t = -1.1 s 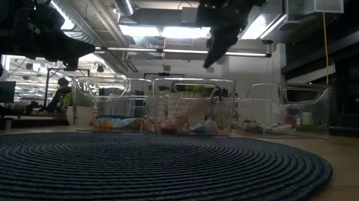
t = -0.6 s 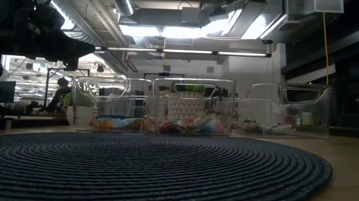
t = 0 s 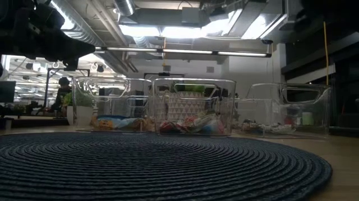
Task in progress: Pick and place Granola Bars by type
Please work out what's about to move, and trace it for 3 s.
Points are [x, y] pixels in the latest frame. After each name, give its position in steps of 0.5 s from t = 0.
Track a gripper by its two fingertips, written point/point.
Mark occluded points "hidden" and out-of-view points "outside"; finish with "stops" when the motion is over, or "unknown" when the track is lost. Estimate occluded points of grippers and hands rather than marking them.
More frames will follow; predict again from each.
robot's right gripper: outside [298, 19]/[297, 20] [296, 43]/[295, 44] stops

